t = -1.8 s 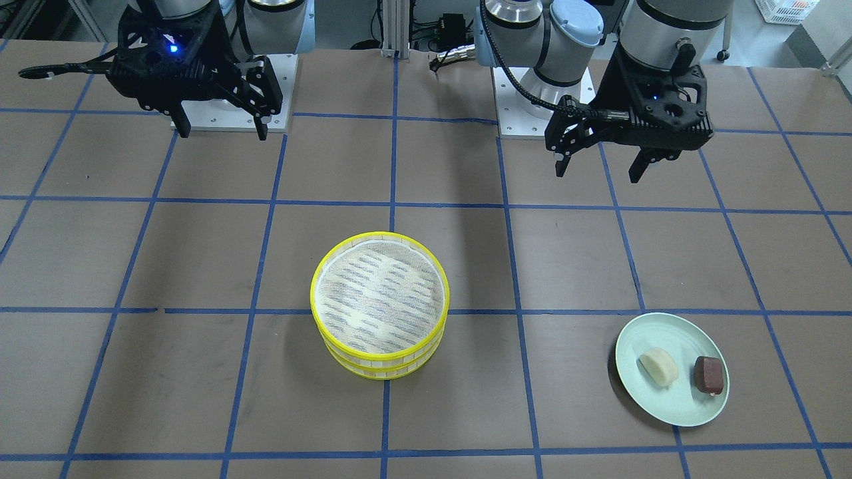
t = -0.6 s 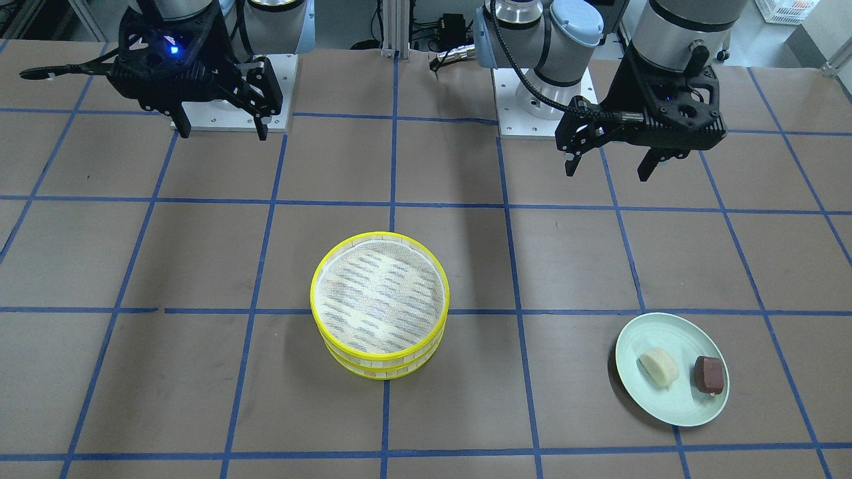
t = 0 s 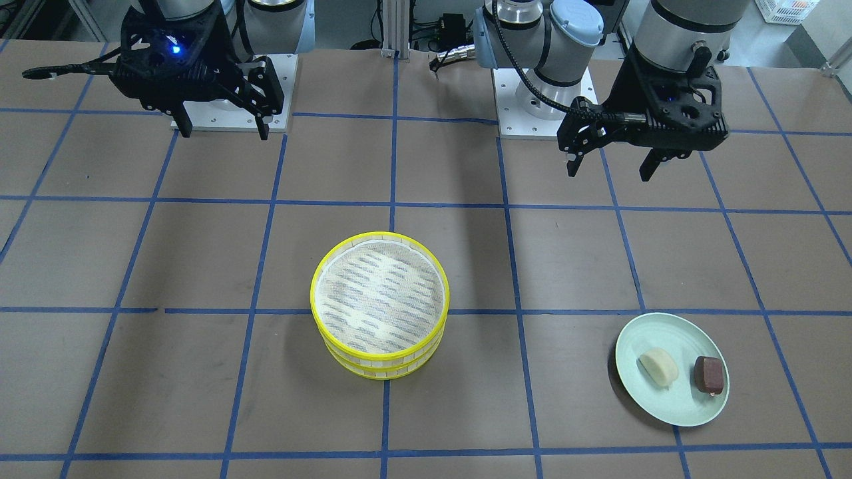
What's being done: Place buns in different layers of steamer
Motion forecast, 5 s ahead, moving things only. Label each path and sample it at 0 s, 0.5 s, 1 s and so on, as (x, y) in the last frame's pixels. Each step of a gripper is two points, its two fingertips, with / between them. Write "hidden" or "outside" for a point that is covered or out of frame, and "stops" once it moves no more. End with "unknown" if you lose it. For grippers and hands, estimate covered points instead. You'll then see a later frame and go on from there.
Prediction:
yellow-rimmed steamer layer: (381, 299) (381, 299) (381, 299) (381, 299) (381, 299) (379, 295) (363, 274) (283, 248) (231, 231) stops
white bun: (659, 366) (659, 366) (659, 366) (659, 366) (659, 366) (660, 366) (664, 369) (673, 376) (636, 378) (536, 363) (441, 326)
robot's left gripper: (638, 178)/(572, 174) (663, 184)/(600, 184) (710, 214)/(656, 222) (704, 278)/(654, 288) (690, 333)/(645, 344) (677, 352)/(635, 363) (671, 357)/(638, 366) (677, 370)/(668, 373) (639, 374)/(634, 376) (522, 356)/(517, 357) (422, 320)/(418, 321)
robot's right gripper: (263, 139)/(192, 136) (263, 139)/(192, 136) (280, 178)/(211, 177) (324, 254)/(268, 255) (331, 285)/(292, 285) (315, 287)/(311, 287) (295, 263)/(290, 263) (198, 230)/(193, 230) (155, 226)/(149, 226) stops

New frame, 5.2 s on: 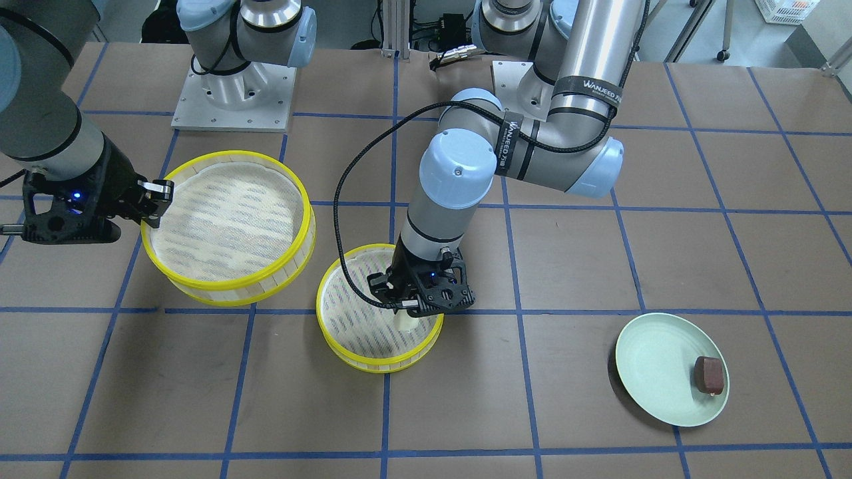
yellow-rimmed steamer layer: (229, 228) (231, 228) (257, 240) (300, 261) (350, 279) (378, 289) stops
white bun: (403, 311) (387, 299) (388, 290) (401, 282) hidden hidden hidden hidden hidden hidden hidden
robot's left gripper: (404, 309)/(399, 310) (404, 291)/(371, 296) (419, 285)/(368, 292) (506, 307)/(454, 314) (637, 325)/(581, 327) (703, 331)/(648, 329) (732, 351)/(678, 343) (739, 372)/(686, 360) (734, 384)/(682, 370) (728, 383)/(679, 370) (718, 382)/(687, 374)
robot's right gripper: (155, 222)/(149, 222) (157, 222)/(151, 222) (161, 224)/(155, 224) (215, 249)/(210, 249) (290, 271)/(285, 271) (312, 279)/(308, 279) (314, 282)/(309, 282) (315, 281)/(310, 281) (315, 281)/(311, 280) (320, 280)/(316, 280) (324, 279)/(305, 277)

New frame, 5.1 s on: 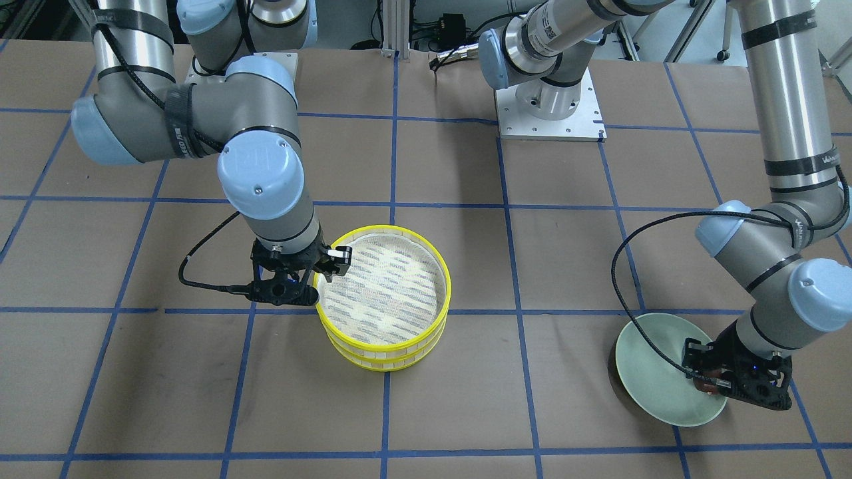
brown bun: (707, 375) (706, 379) (670, 372) (558, 341) (446, 311) (393, 286) (393, 282) (385, 297) stops
robot's left gripper: (718, 383)/(687, 374) (712, 381)/(702, 379) (688, 389)/(678, 388) (580, 375)/(573, 374) (436, 322)/(430, 322) (385, 287)/(369, 287) (418, 275)/(366, 277) (439, 279)/(382, 277) (539, 283)/(478, 275) (627, 247)/(566, 245) (649, 198)/(583, 194)
robot's right gripper: (326, 276)/(300, 274) (311, 207)/(249, 202) (271, 145)/(202, 137) stops

